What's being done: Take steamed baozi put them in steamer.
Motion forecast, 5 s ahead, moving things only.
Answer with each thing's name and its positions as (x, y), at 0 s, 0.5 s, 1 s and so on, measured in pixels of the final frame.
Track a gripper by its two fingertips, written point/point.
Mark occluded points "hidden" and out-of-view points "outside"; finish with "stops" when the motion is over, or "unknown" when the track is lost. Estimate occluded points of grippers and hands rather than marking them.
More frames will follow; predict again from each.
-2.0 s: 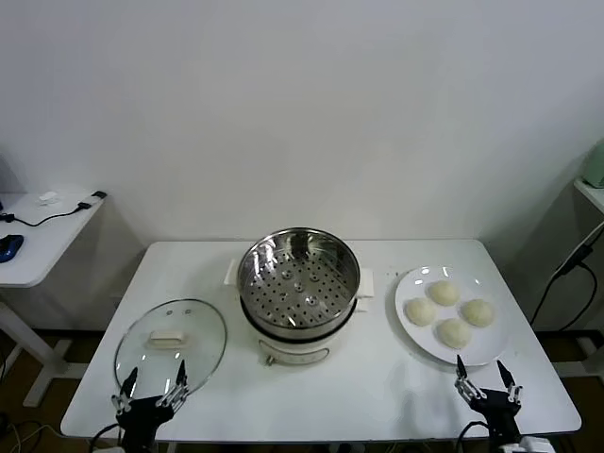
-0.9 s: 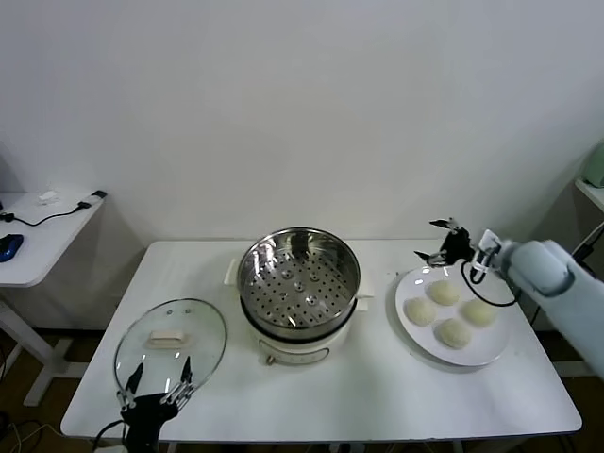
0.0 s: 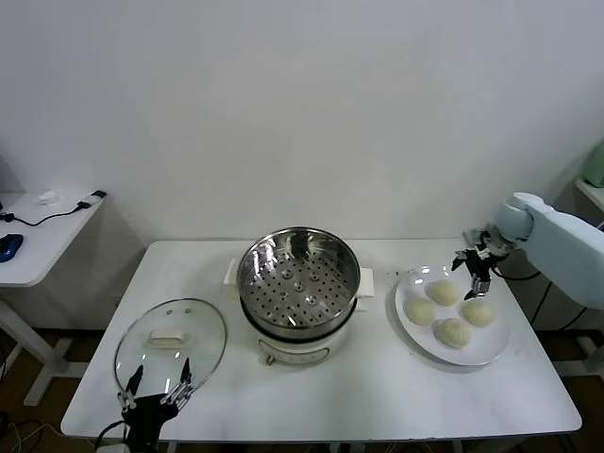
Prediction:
white steamed baozi: (444, 293) (444, 293) (443, 292) (414, 265) (385, 238) (339, 238) (312, 259) (300, 261) stops
robot's left gripper: (140, 367)/(185, 359) (142, 367)/(186, 360) (145, 367)/(189, 359) (145, 368)/(189, 360) (147, 364)/(191, 357) (153, 363)/(198, 357) (150, 364)/(194, 357) (146, 365)/(191, 358) (146, 364)/(191, 358) (147, 361)/(192, 355) (141, 361)/(186, 354)
robot's right gripper: (455, 272)/(465, 301) (448, 277)/(454, 305) (447, 277)/(450, 302) (448, 276)/(451, 297) (404, 214)/(413, 237) (320, 232)/(344, 251) (297, 250)/(323, 260) (290, 252)/(315, 260) (285, 237)/(317, 249) (362, 206)/(387, 232) (424, 248)/(437, 279)

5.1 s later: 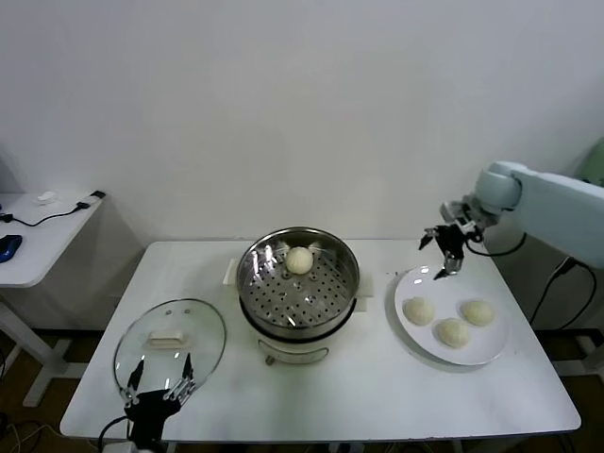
white steamed baozi: (419, 310) (419, 310) (419, 310) (421, 308) (406, 269) (343, 244) (291, 259) (267, 282) stops
robot's left gripper: (141, 362)/(186, 354) (139, 364)/(184, 356) (139, 364)/(184, 357) (140, 362)/(185, 355) (143, 357)/(189, 350) (147, 352)/(192, 346) (138, 353)/(185, 346) stops
robot's right gripper: (427, 258)/(438, 288) (426, 289)/(433, 319) (421, 295)/(426, 324) (425, 294)/(430, 319) (407, 248)/(413, 274) (329, 224)/(334, 253) (280, 255)/(282, 284) (273, 268)/(273, 295) (275, 255)/(279, 287) (362, 230)/(373, 262) (445, 270)/(457, 302)

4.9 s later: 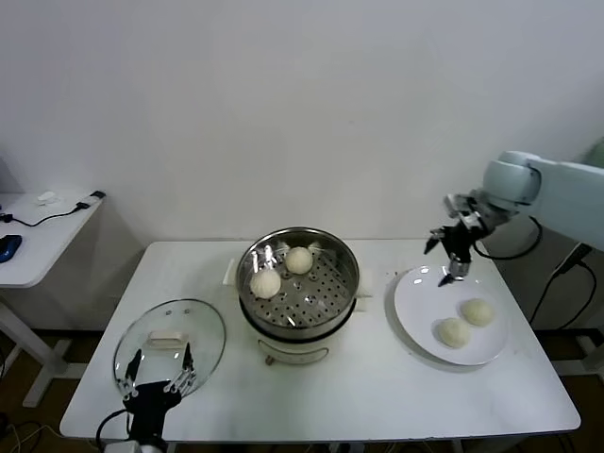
white steamed baozi: (454, 332) (454, 332) (454, 332) (452, 327) (447, 304) (388, 266) (332, 281) (305, 303) (295, 311) stops
robot's right gripper: (437, 260)/(449, 293) (457, 299)/(469, 332) (454, 314)/(464, 345) (454, 318)/(463, 345) (446, 293)/(457, 318) (372, 244)/(394, 267) (312, 277)/(341, 291) (287, 304)/(317, 313) (275, 307)/(312, 317) (294, 268)/(331, 282) (398, 225)/(424, 253)

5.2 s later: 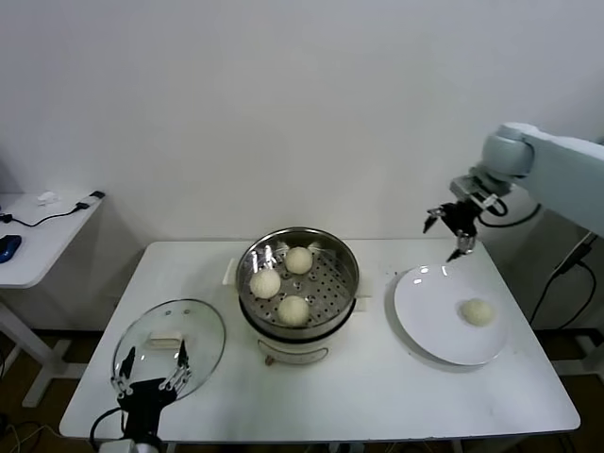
white steamed baozi: (478, 312) (478, 312) (478, 312) (476, 312) (476, 304) (434, 268) (377, 238) (343, 261) (329, 279) (328, 284) (327, 285)
robot's right gripper: (434, 235)/(454, 265) (470, 270)/(484, 300) (478, 290)/(490, 320) (478, 295)/(487, 322) (479, 293)/(486, 314) (452, 243)/(459, 263) (374, 225)/(380, 248) (340, 250)/(344, 273) (332, 267)/(337, 290) (331, 266)/(337, 296) (327, 255)/(333, 289)

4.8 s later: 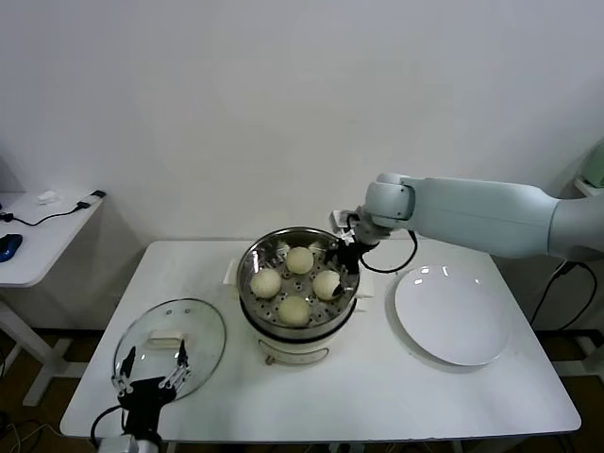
glass lid with white handle: (170, 351) (170, 351) (170, 351) (170, 351) (170, 351) (170, 351) (170, 351) (170, 351) (170, 351) (163, 350) (137, 321)
robot's left gripper: (133, 348)/(180, 341) (128, 350)/(175, 342) (123, 347)/(170, 338) (109, 337)/(157, 332) (95, 330)/(140, 335) (136, 337)/(160, 353) (143, 330)/(159, 347) (144, 319)/(157, 337) (151, 322)/(158, 332) (152, 328)/(153, 329) (122, 300)/(123, 302)
robot's right gripper: (329, 262)/(336, 294) (326, 219)/(323, 252) (387, 174)/(362, 199) (473, 228)/(438, 237) (481, 313)/(446, 314) (471, 341)/(436, 340) (472, 348)/(437, 346) stops

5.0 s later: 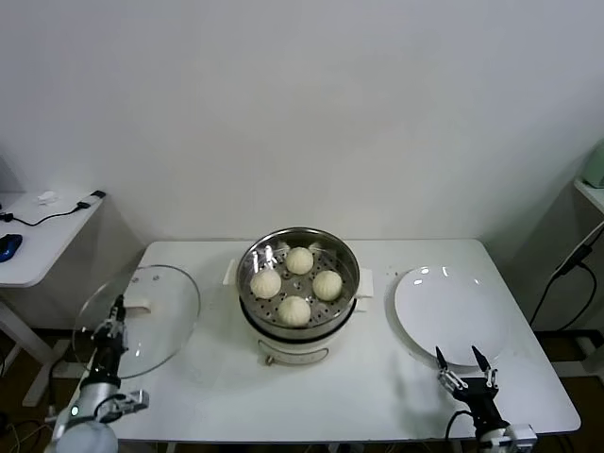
glass lid with white handle: (137, 321) (178, 297) (220, 274) (265, 274) (292, 274) (294, 275) (295, 277) stops
robot's left gripper: (122, 300)/(123, 302) (126, 251)/(127, 253) (194, 244)/(196, 247) (250, 240)/(251, 243) (277, 242)/(278, 245) (283, 242)/(284, 245) (283, 248)/(284, 250) (282, 250)/(283, 252) (283, 244)/(286, 259) (282, 239)/(299, 265) (210, 252)/(252, 266)

